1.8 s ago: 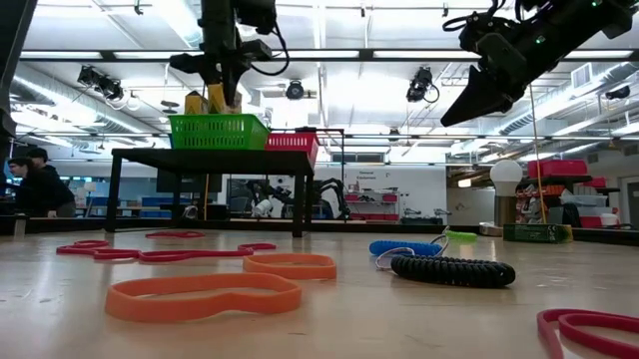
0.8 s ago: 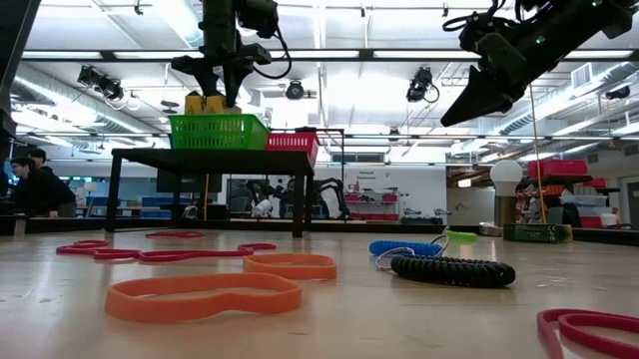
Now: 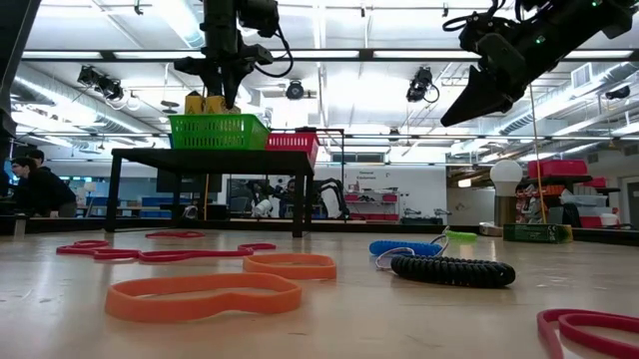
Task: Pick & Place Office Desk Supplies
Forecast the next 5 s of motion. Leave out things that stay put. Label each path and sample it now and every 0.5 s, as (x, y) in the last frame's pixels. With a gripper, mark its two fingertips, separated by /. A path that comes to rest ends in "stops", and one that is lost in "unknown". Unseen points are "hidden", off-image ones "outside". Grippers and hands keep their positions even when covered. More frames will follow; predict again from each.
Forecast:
robot's left gripper: (219, 108)/(229, 108) (214, 107)/(223, 107) (210, 107)/(219, 107) (211, 107)/(219, 107) (209, 101)/(226, 100) (252, 48)/(264, 43) (354, 32)/(354, 31) (314, 30)/(315, 29) (267, 67)/(267, 66) (239, 76)/(239, 75) (240, 77)/(239, 75)
robot's right gripper: (441, 123)/(442, 123) (441, 123)/(442, 123) (441, 123)/(442, 123) (441, 123)/(442, 123) (441, 123)/(442, 123) (441, 123)/(442, 123) (439, 120)/(440, 121) (439, 117)/(440, 118) (466, 145)/(466, 146) (462, 123)/(464, 133) (457, 240)/(461, 247)

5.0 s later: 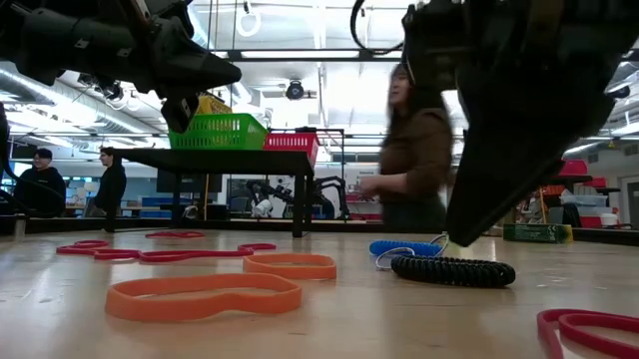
black coil keychain: (451, 270) (452, 269) (430, 224) (345, 113) (331, 115) (318, 117) (312, 111) (302, 99) (297, 77) (287, 34) (216, 86)
robot's left gripper: (240, 77)/(239, 75) (240, 76)/(240, 74) (244, 85)/(244, 81) (254, 100)/(256, 92) (257, 125)/(266, 95) (296, 116)/(306, 86) (304, 121)/(312, 100) (310, 104)/(311, 100) (311, 70)/(312, 66) (293, 32)/(294, 28) (220, 85)/(222, 84)
robot's right gripper: (457, 240)/(461, 247) (450, 277)/(453, 277) (436, 237)/(437, 238) (353, 122)/(355, 123) (311, 117)/(313, 118) (318, 121)/(320, 121) (314, 113)/(316, 113) (308, 105)/(311, 105) (303, 98)/(314, 102) (305, 103)/(306, 103) (306, 104)/(306, 105)

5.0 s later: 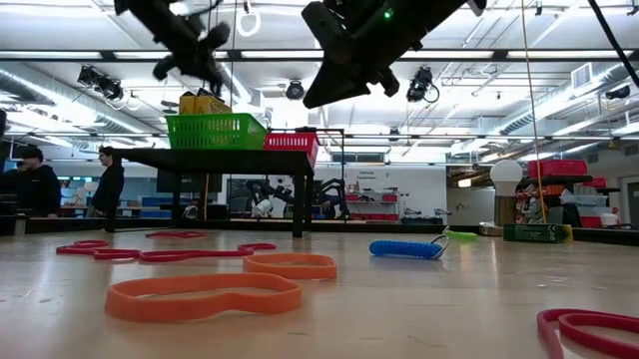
robot's left gripper: (220, 85)/(222, 84) (218, 136)/(221, 135) (214, 132)/(225, 126) (213, 103)/(220, 99) (248, 63)/(248, 63) (270, 23)/(270, 22) (225, 59)/(224, 57) (154, 144)/(137, 135) (103, 226)/(87, 225) (93, 245)/(63, 246) (90, 256)/(85, 257)
robot's right gripper: (306, 104)/(306, 105) (307, 109)/(308, 109) (305, 111)/(306, 111) (306, 106)/(307, 107) (317, 93)/(318, 93) (376, 93)/(376, 93) (397, 96)/(397, 96) stops

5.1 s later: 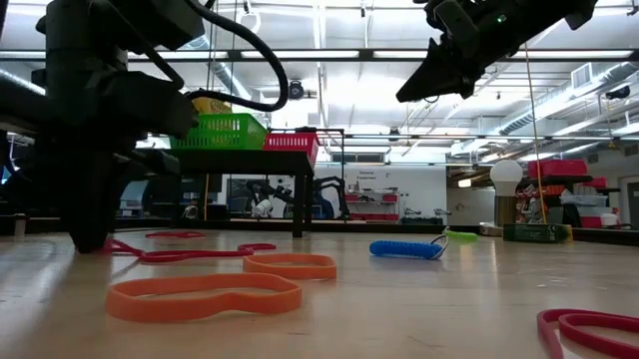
red rubber band: (110, 247) (198, 145) hidden hidden hidden hidden hidden hidden hidden hidden hidden
robot's left gripper: (92, 251)/(91, 251) (212, 110)/(212, 110) (280, 31)/(280, 31) (296, 80)/(296, 80) (289, 122)/(291, 122) (294, 107)/(300, 104) (336, 36)/(336, 35) (339, 37)/(339, 36) (338, 42)/(339, 41) (311, 79)/(311, 77) (310, 82)/(311, 80)
robot's right gripper: (397, 97)/(397, 98) (397, 97)/(397, 98) (396, 100)/(397, 101) (397, 100)/(398, 101) (397, 101)/(398, 102) (397, 101)/(398, 102) (397, 101)/(398, 102) (397, 100)/(398, 101) (400, 93)/(400, 93) (423, 74)/(423, 74) (608, 126)/(597, 136)

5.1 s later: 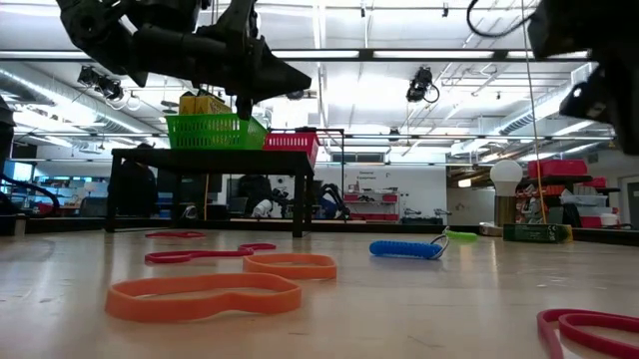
blue coil keychain: (406, 248) (406, 248) (406, 248) (406, 248) (406, 248) (406, 248) (412, 248) (396, 220) (364, 174) (338, 140) (324, 126)
robot's left gripper: (310, 83)/(310, 81) (307, 92)/(308, 91) (307, 107)/(307, 106) (272, 144)/(275, 141) (300, 146)/(300, 145) (284, 167)/(284, 167) (292, 161)/(293, 161) (298, 161)/(299, 161) (314, 145)/(318, 134) (318, 140)/(326, 116) (320, 114)/(321, 111)
robot's right gripper: outside/(635, 157) outside/(622, 219) (524, 206)/(523, 206) (487, 197)/(486, 198) (453, 162)/(452, 164) (423, 187)/(430, 196) (416, 254)/(425, 256) (412, 252)/(414, 252) (371, 165)/(374, 165) (341, 133)/(344, 134) (333, 125)/(340, 130)

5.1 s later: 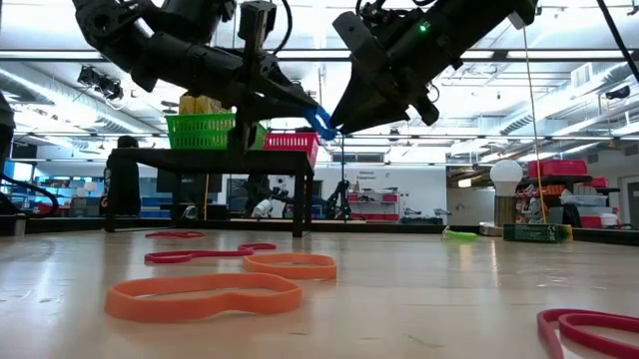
blue coil keychain: (321, 123) (294, 68) (254, 73) hidden hidden hidden hidden hidden hidden hidden hidden
robot's left gripper: (316, 112)/(317, 108) (290, 55)/(291, 52) (246, 68)/(247, 67) (215, 111)/(217, 110) (199, 131)/(207, 128) (204, 92)/(210, 89) (243, 47)/(243, 47) (273, 44)/(273, 43) (265, 123)/(266, 122) (221, 198)/(228, 190) (231, 249)/(242, 251)
robot's right gripper: (331, 124)/(342, 131) (336, 131)/(341, 134) (336, 136)/(337, 137) (336, 136)/(337, 137) (336, 137)/(337, 137) (339, 120)/(340, 121) (388, 117)/(388, 117) (431, 161)/(431, 162) (440, 186)/(440, 187) stops

